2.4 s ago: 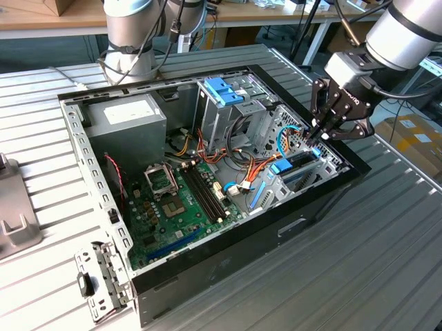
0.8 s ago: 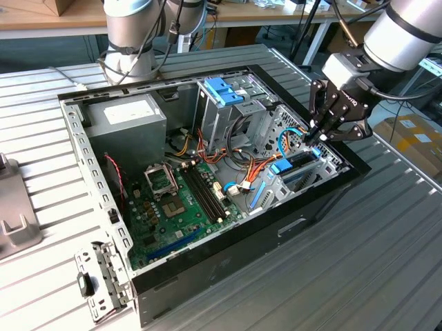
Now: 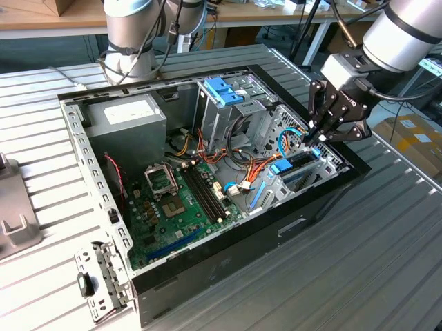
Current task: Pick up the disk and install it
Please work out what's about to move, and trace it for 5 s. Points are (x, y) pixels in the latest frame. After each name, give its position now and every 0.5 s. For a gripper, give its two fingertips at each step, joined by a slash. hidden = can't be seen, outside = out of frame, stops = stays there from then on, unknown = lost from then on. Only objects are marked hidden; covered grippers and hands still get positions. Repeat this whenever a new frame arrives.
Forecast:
gripper: (311, 138)/(313, 141) (311, 139)/(313, 142) (310, 139)/(312, 142) (308, 141)/(310, 144) (307, 141)/(310, 144) (307, 142)/(309, 145) (307, 142)/(309, 146) (307, 144)/(310, 147) (307, 145)/(309, 148) stops

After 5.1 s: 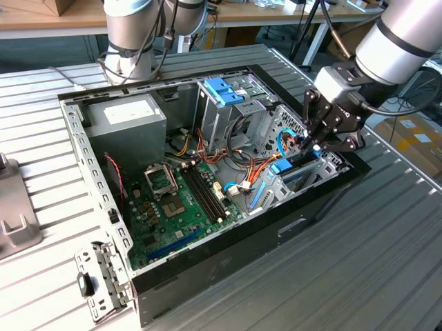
gripper: (306, 147)/(308, 150) (306, 149)/(308, 152) (306, 150)/(309, 153) (306, 152)/(308, 155) (306, 153)/(308, 156) (306, 153)/(308, 156) (303, 150)/(310, 159) (304, 149)/(311, 159) (307, 145)/(314, 154) (308, 146)/(313, 151) (309, 151)/(309, 151)

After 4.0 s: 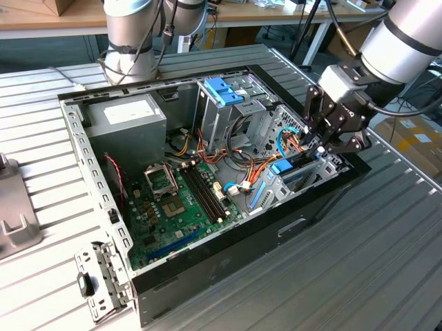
gripper: (307, 145)/(314, 154) (308, 146)/(313, 151) (309, 151)/(309, 151) (307, 153)/(307, 153) (308, 152)/(308, 152) (312, 147)/(312, 147) (313, 146)/(313, 146) (315, 145)/(315, 145) (317, 144)/(317, 144) (320, 142)/(320, 142) (323, 140)/(323, 140)

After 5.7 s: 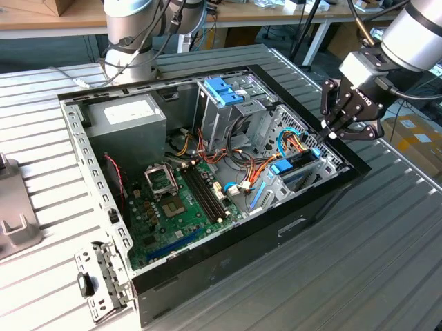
gripper: (324, 140)/(324, 140) (324, 140)/(324, 140) (324, 140)/(324, 140) (320, 134)/(328, 145) (319, 133)/(330, 147) (318, 132)/(329, 146) (314, 130)/(325, 144) (313, 130)/(323, 144) (311, 130)/(322, 144) stops

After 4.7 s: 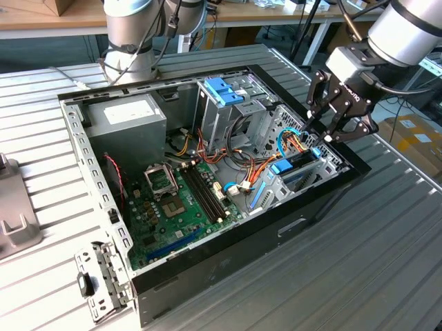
gripper: (309, 130)/(320, 144) (307, 129)/(318, 143) (305, 130)/(315, 144) (303, 131)/(313, 145) (302, 131)/(313, 145) (303, 133)/(311, 143) (306, 137)/(308, 140) (306, 137)/(308, 140) (306, 137)/(308, 140) (305, 138)/(307, 141) (304, 140)/(306, 143)

